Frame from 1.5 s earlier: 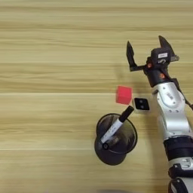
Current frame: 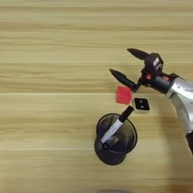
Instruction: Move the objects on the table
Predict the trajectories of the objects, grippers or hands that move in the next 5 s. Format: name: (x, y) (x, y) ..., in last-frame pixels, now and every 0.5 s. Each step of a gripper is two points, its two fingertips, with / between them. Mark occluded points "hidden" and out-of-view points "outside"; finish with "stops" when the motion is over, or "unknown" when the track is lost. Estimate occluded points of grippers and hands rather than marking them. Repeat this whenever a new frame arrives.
red cube: (124, 95) (124, 95) (124, 95) (124, 95) (124, 95) (125, 95) (123, 95) (108, 101) (93, 107) (87, 110) (87, 111)
black mesh pen holder with markers: (116, 139) (116, 139) (116, 139) (116, 139) (116, 139) (116, 139) (116, 139) (116, 140) (116, 141) (116, 142) (117, 143)
black robot gripper: (109, 69)/(127, 49) (112, 82)/(126, 61) (114, 94)/(126, 72) (114, 99)/(125, 78) (114, 100)/(124, 81) (114, 98)/(121, 84) (112, 97)/(117, 86) (97, 104)/(102, 92) (82, 111)/(86, 98) (76, 114)/(80, 97) (74, 115)/(80, 94)

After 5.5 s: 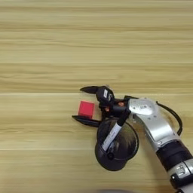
small black and silver camera: hidden hidden (141, 106) (141, 106) (141, 106) (141, 106) (141, 106) (140, 108) (136, 106) (123, 100) (111, 106)
black robot gripper: (72, 116)/(80, 90) (81, 98)/(91, 72) (104, 91)/(114, 67) (124, 96)/(132, 71) (132, 105)/(136, 79) (133, 116)/(136, 90) (133, 120)/(135, 96) (132, 118)/(135, 99) (130, 113)/(132, 98) (117, 107)/(119, 92) (105, 113)/(107, 98)

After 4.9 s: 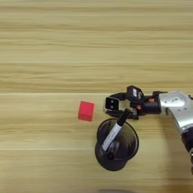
black robot gripper: (106, 112)/(108, 97) (104, 115)/(106, 98) (103, 113)/(107, 89) (106, 106)/(111, 77) (118, 106)/(121, 75) (133, 114)/(134, 80) (147, 131)/(144, 95) (150, 150)/(143, 111) (142, 161)/(132, 120) (132, 161)/(122, 121) (123, 163)/(114, 121)

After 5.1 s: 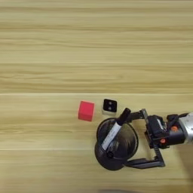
black mesh pen holder with markers: (116, 144) (115, 143) (119, 129) (138, 93) (148, 91) (144, 98) (141, 103) stops
black robot gripper: (121, 164)/(112, 122) (114, 163)/(106, 123) (117, 149)/(111, 109) (133, 109)/(132, 77) (141, 103)/(143, 76) (137, 111)/(139, 83) (134, 117)/(136, 88) (133, 117)/(135, 87) (133, 115)/(134, 85) (133, 115)/(134, 85) (136, 123)/(139, 93)

